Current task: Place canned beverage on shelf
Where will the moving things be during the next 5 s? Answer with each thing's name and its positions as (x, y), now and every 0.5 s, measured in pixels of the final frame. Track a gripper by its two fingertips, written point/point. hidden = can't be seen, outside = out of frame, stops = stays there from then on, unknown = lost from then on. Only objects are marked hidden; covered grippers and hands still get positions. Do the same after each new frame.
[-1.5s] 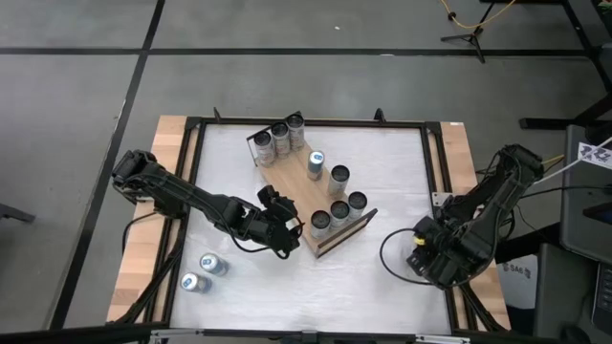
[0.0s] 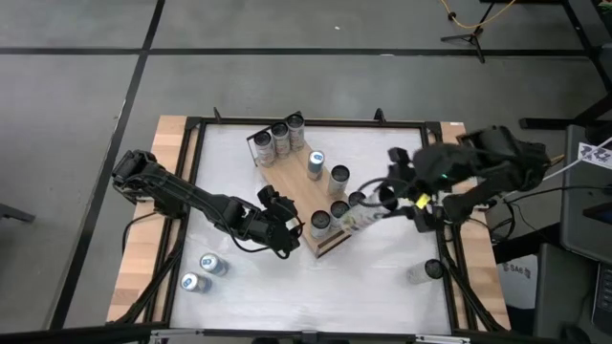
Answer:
white can with black lid: (368, 210) (350, 201) (331, 193) (320, 188) stops
robot's left gripper: (295, 202)/(304, 222) (294, 201)/(303, 222) (287, 197)/(296, 217) (287, 197)/(296, 217) (287, 197)/(296, 217) (286, 197)/(296, 217) (286, 196)/(296, 216) (287, 184)/(298, 203) (288, 171)/(302, 188) (291, 168)/(305, 184) (292, 168)/(306, 184)
robot's right gripper: (383, 215)/(377, 194) (352, 186)/(344, 167) (334, 184)/(325, 168) (328, 190)/(319, 177) (325, 194)/(315, 180) stops

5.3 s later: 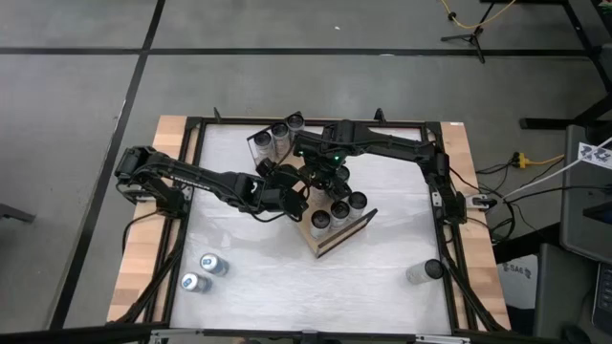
robot's left gripper: (292, 168)/(306, 184) (292, 167)/(306, 184) (299, 172)/(311, 192) (306, 188)/(314, 213) (313, 186)/(320, 210) (305, 209)/(309, 232) (259, 233)/(269, 253) (214, 245)/(231, 260) (195, 257)/(214, 270) (199, 258)/(218, 270) (200, 258)/(222, 264)
robot's right gripper: (326, 197)/(313, 176) (328, 192)/(315, 169) (339, 186)/(327, 161) (341, 176)/(331, 149) (332, 182)/(321, 156) (318, 176)/(308, 149) (353, 187)/(341, 159) (378, 198)/(365, 170) (389, 206)/(380, 178) (390, 211)/(382, 184) (389, 211)/(381, 184)

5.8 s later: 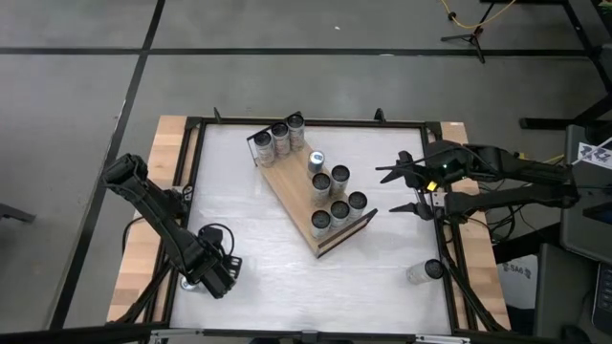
robot's left gripper: (204, 262)/(223, 266) (210, 257)/(224, 262) (239, 222)/(248, 233) (262, 175)/(269, 187) (274, 165)/(280, 177) (291, 166)/(295, 179) (293, 166)/(296, 179) (293, 165)/(297, 180) (295, 164)/(299, 180) (301, 158)/(307, 178) (301, 155)/(307, 175)

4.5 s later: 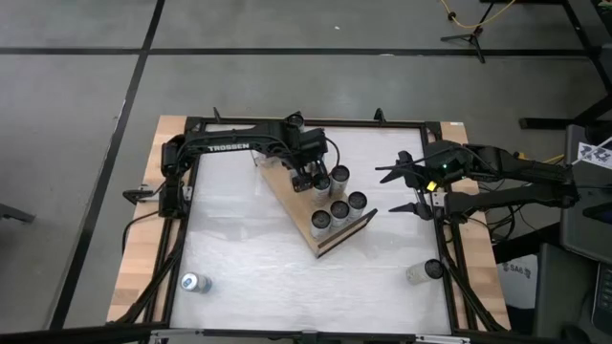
robot's left gripper: (300, 158)/(306, 178) (301, 155)/(307, 175) (302, 146)/(308, 167) (292, 151)/(298, 173) (287, 203)/(295, 226) (267, 247)/(277, 271) (221, 268)/(235, 289) (185, 269)/(201, 288) (175, 274)/(189, 294) (180, 274)/(192, 294) (184, 277)/(196, 297)

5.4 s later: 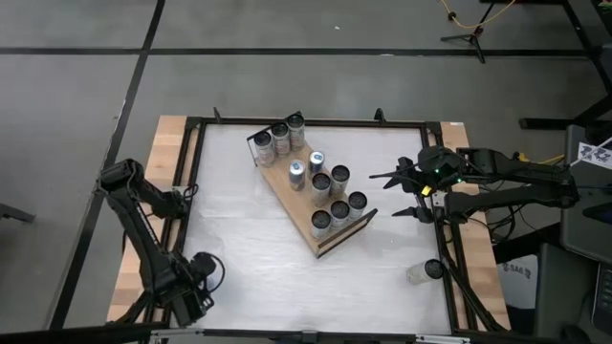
robot's left gripper: (189, 276)/(200, 293) (199, 275)/(208, 286) (230, 242)/(240, 252) (258, 195)/(269, 202) (266, 185)/(276, 191) (264, 175)/(276, 182) (264, 178)/(275, 186) (267, 174)/(277, 182) (269, 176)/(279, 185) (271, 173)/(280, 184) (273, 172)/(283, 184)

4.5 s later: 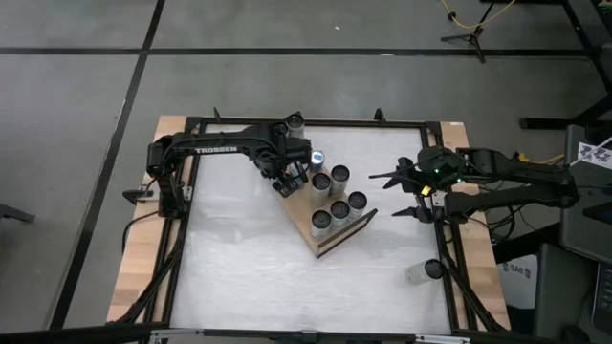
robot's left gripper: (271, 173)/(280, 184) (273, 172)/(283, 184) (278, 171)/(287, 183) (277, 166)/(285, 179) (277, 166)/(284, 181) (277, 165)/(285, 182) (274, 160)/(282, 178) (266, 172)/(272, 192) (262, 166)/(267, 188) (265, 176)/(269, 197) (271, 188)/(275, 207)
robot's right gripper: (392, 215)/(384, 190) (392, 215)/(384, 190) (392, 215)/(384, 190) (392, 215)/(384, 190) (392, 215)/(384, 190) (392, 215)/(384, 190) (392, 215)/(384, 189) (393, 214)/(386, 190) (399, 253)/(390, 227) (402, 278)/(402, 252) (421, 280)/(434, 256)

